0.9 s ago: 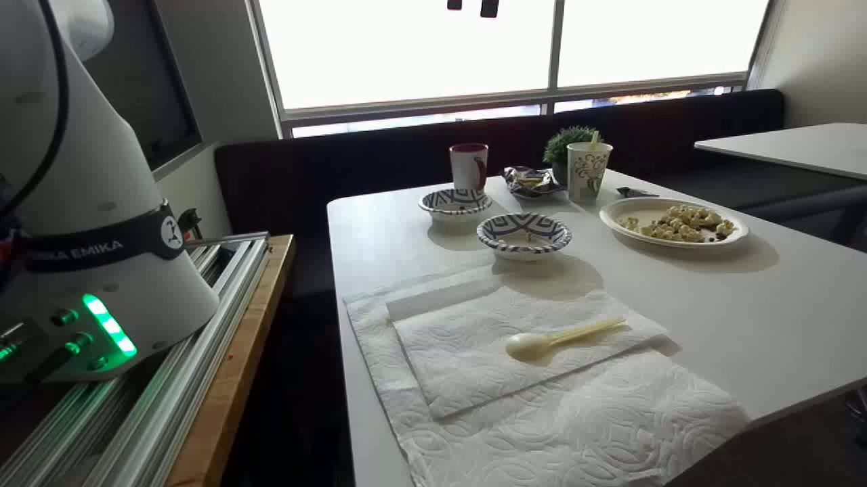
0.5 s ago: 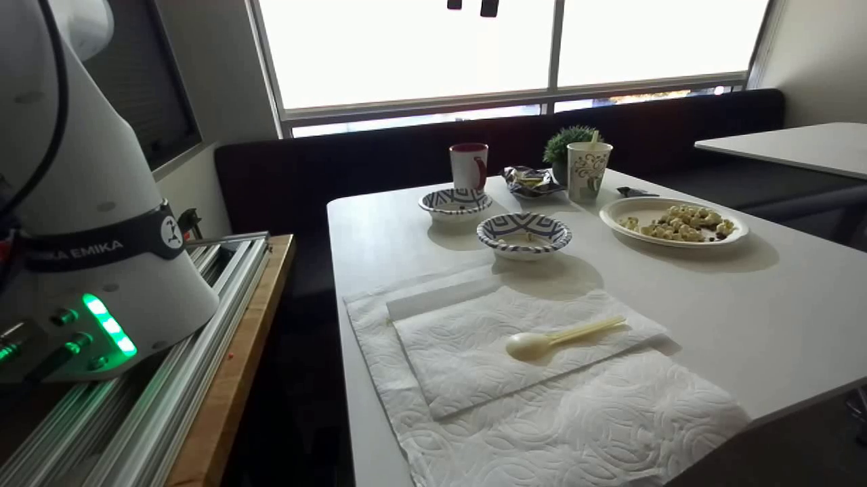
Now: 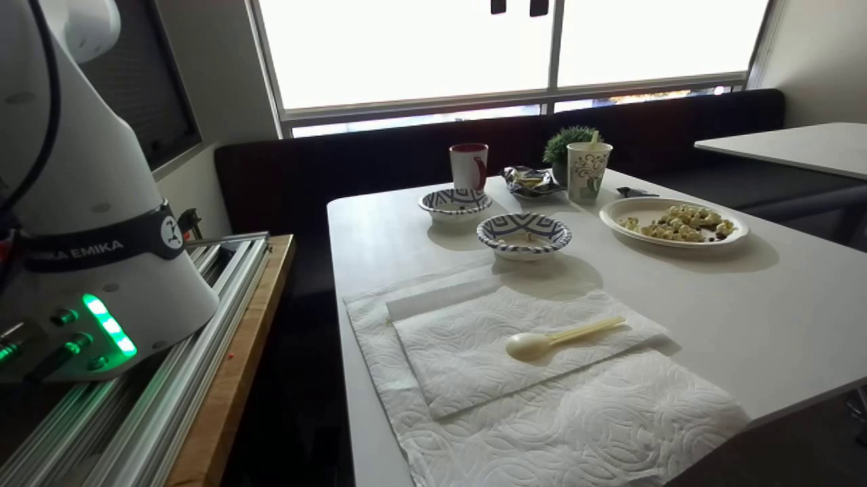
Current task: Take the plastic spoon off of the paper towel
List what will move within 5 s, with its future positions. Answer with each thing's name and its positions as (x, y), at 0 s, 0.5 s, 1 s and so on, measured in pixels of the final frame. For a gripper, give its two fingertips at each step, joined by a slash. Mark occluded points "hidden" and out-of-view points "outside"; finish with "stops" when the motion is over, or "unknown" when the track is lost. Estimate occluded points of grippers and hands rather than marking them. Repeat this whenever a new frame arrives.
gripper: (540, 15)/(503, 14) (598, 64)/(551, 64) (627, 144)/(575, 128) (623, 244)/(569, 210) (592, 293)/(547, 251) (595, 295)/(550, 253) (604, 303)/(557, 261) (613, 323)/(570, 283) (615, 325)/(580, 294) (618, 332)/(591, 306) (617, 338)/(591, 314)

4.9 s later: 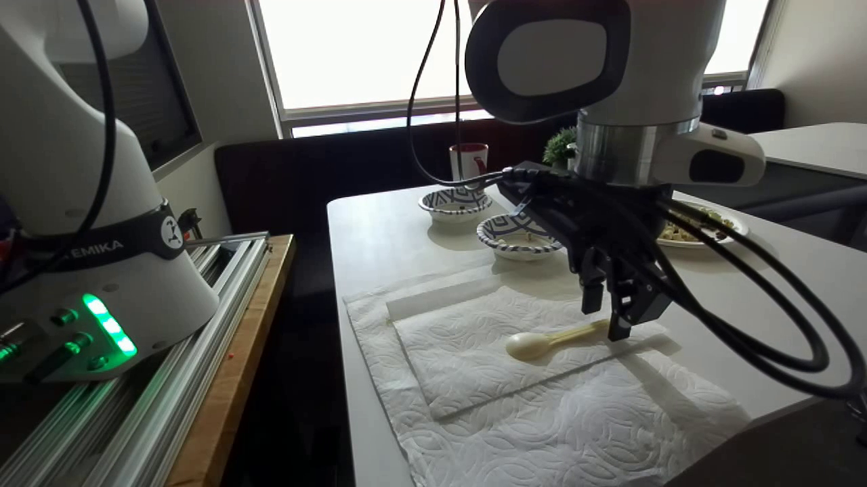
pale yellow plastic spoon: (562, 338) (562, 338) (564, 338) (595, 306) (637, 270) (649, 262) (652, 257) (676, 272) (690, 286) (691, 292) (691, 294)
gripper: (617, 337)/(592, 312) (611, 338)/(592, 319) (604, 330)/(597, 324) (624, 303)/(616, 298) (688, 257)/(680, 252) (695, 257)/(688, 252) (693, 251)/(686, 246) (720, 266)/(713, 262) (733, 282)/(726, 277) (739, 286)/(712, 268) (735, 230)/(686, 204)

